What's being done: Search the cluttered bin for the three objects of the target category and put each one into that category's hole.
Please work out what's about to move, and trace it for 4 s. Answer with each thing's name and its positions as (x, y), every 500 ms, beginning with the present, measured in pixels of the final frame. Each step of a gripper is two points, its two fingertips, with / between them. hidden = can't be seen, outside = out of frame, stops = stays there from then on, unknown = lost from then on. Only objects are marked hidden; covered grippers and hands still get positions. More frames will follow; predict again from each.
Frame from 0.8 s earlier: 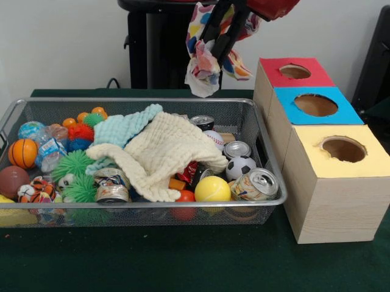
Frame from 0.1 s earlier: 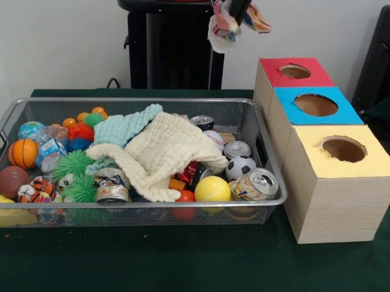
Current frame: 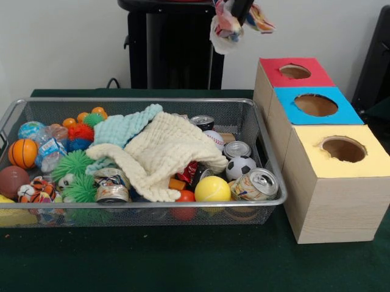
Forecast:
crumpled polka-dot paper: (241, 7) (277, 38) (313, 66) (330, 82) (345, 99) (356, 119) (365, 135) (356, 133) (343, 115)
robot gripper: (225, 10)/(237, 21) (264, 43)/(278, 54) (303, 80)/(320, 87) (324, 97)/(341, 103) (342, 115)/(361, 121) (358, 135)/(377, 141) (369, 153)/(389, 158) (355, 150)/(374, 155) (336, 131)/(356, 136)

